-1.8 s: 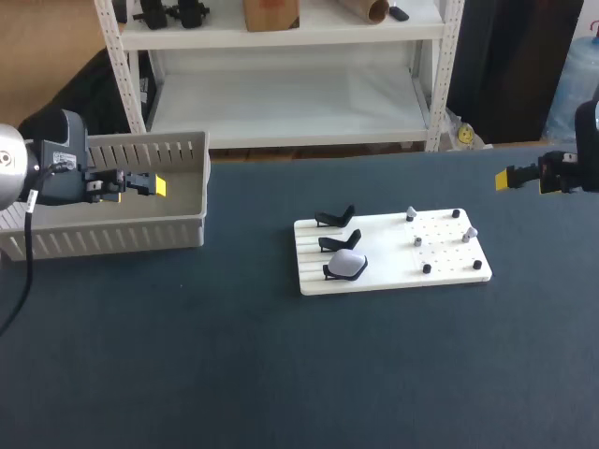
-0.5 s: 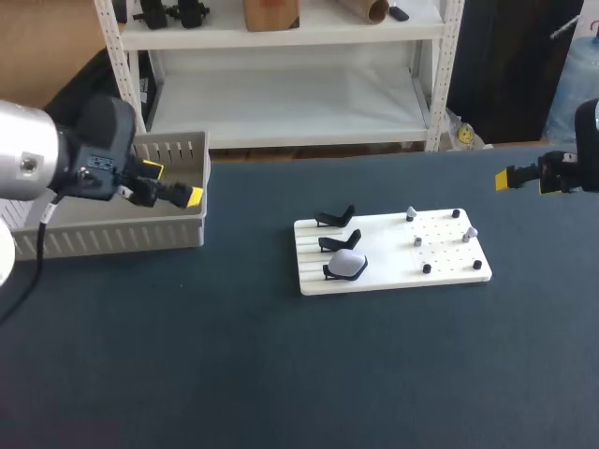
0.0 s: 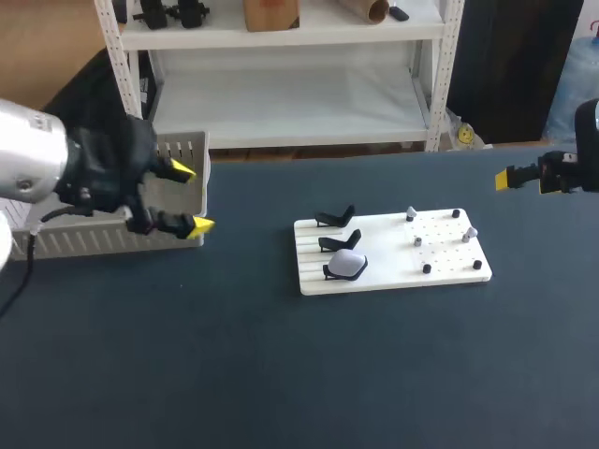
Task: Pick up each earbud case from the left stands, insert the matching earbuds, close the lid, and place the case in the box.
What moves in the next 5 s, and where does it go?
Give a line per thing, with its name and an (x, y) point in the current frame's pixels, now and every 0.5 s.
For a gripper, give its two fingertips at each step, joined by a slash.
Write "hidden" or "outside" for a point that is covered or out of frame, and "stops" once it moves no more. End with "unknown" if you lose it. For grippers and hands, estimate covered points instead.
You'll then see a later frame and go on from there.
lavender earbud case: (346, 263) (346, 263) (346, 263) (346, 263) (346, 263) (346, 263) (346, 263) (346, 263) (342, 251) (336, 235) (330, 204)
robot's left gripper: (188, 178)/(205, 222) (252, 202)/(266, 248) (297, 224)/(307, 268) (323, 237)/(331, 280) (329, 243)/(337, 283) (341, 251)/(346, 279) (347, 257)/(350, 278) (347, 259)/(350, 275) (348, 263)/(350, 273) (346, 246)/(347, 257) (327, 205)/(329, 216)

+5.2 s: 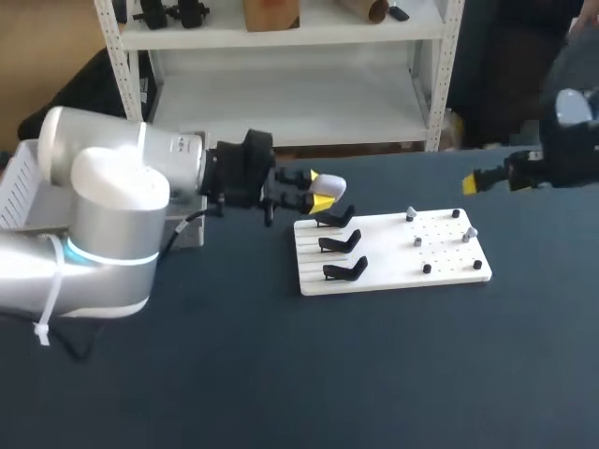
lavender earbud case: (328, 188) (353, 171) (373, 179) (380, 186) (386, 190) (364, 184) (334, 189) (319, 191) (313, 192) stops
robot's left gripper: (330, 189)/(331, 201) (355, 171)/(355, 183) (377, 178)/(377, 190) (385, 186)/(384, 199) (390, 194)/(389, 207) (370, 188)/(370, 199) (341, 194)/(342, 204) (323, 195)/(324, 205) (319, 199)/(320, 209) stops
robot's right gripper: (469, 188)/(510, 186) (411, 216)/(452, 206) (394, 211)/(436, 202) (390, 203)/(431, 196) (394, 195)/(436, 189) (424, 193)/(465, 179) (460, 219)/(507, 205) (471, 222)/(522, 209) (480, 232)/(532, 217) (480, 232)/(533, 216) (487, 241)/(538, 218)

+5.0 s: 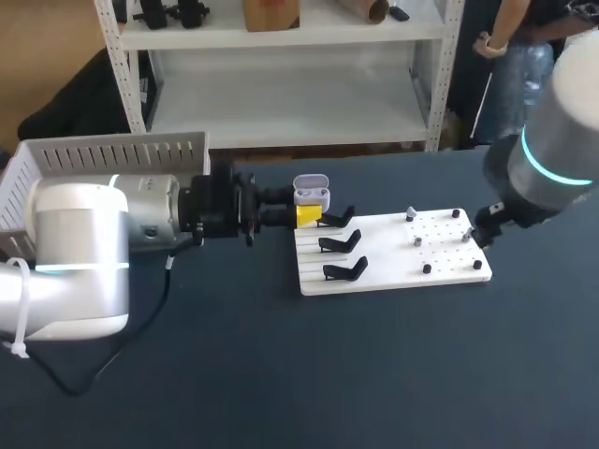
lavender earbud: (471, 233) hidden hidden (471, 233) hidden hidden hidden hidden hidden hidden (464, 245)
robot's right gripper: (487, 241)/(538, 218) (474, 248)/(523, 224) (461, 247)/(508, 222) (458, 247)/(487, 231) (466, 248)/(490, 233) (468, 244)/(487, 232) (474, 240)/(481, 236) (478, 231)/(486, 226) (484, 224)/(492, 220) (480, 234)/(488, 230) (453, 242)/(463, 239)

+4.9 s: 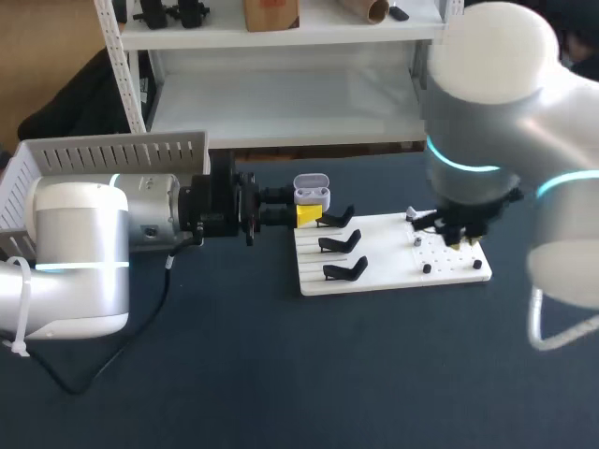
lavender earbud: (464, 245) hidden hidden (394, 207) (357, 190) (326, 180) (314, 184) (313, 189) (313, 191) stops
robot's right gripper: (462, 244)/(472, 240) (433, 227)/(444, 228) (412, 213)/(422, 216) (403, 211)/(412, 215) (361, 185)/(366, 191) (327, 170)/(334, 176) (317, 173)/(324, 178) (317, 185)/(325, 189) (311, 185)/(319, 188) (313, 188)/(321, 191) (317, 191)/(324, 193)

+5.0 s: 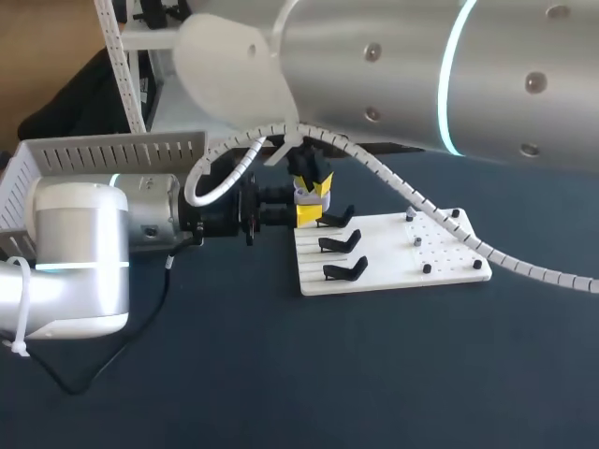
robot's right gripper: (317, 191)/(324, 193) (317, 195)/(324, 198) (306, 185)/(325, 192) (312, 173)/(359, 185) (348, 173)/(409, 196) (375, 168)/(429, 193) (391, 203)/(442, 222) (391, 204)/(431, 219) (398, 209)/(420, 219) (403, 212)/(422, 221) (404, 213)/(418, 219)

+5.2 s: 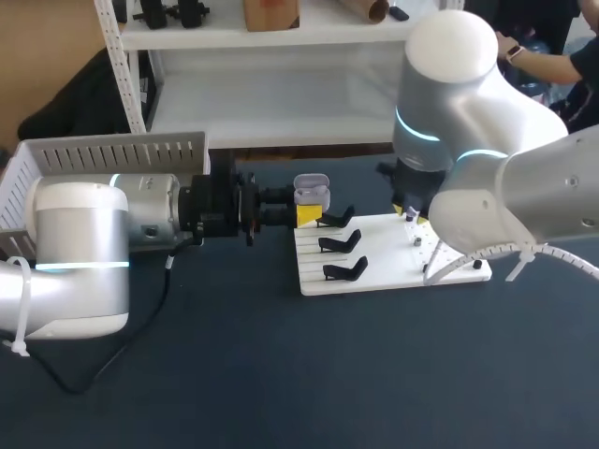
lavender earbud: (411, 212) (409, 212) (414, 200) (422, 197) (398, 193) (359, 184) (323, 181) (312, 182) (310, 183) (309, 187) (308, 191)
robot's right gripper: (406, 213)/(421, 220) (408, 217)/(416, 220) (411, 204)/(420, 207) (419, 198)/(429, 200) (398, 199)/(409, 198) (347, 181)/(357, 179) (316, 180)/(326, 177) (306, 182)/(316, 179) (307, 183)/(317, 180) (303, 188)/(314, 185) (304, 190)/(314, 187)

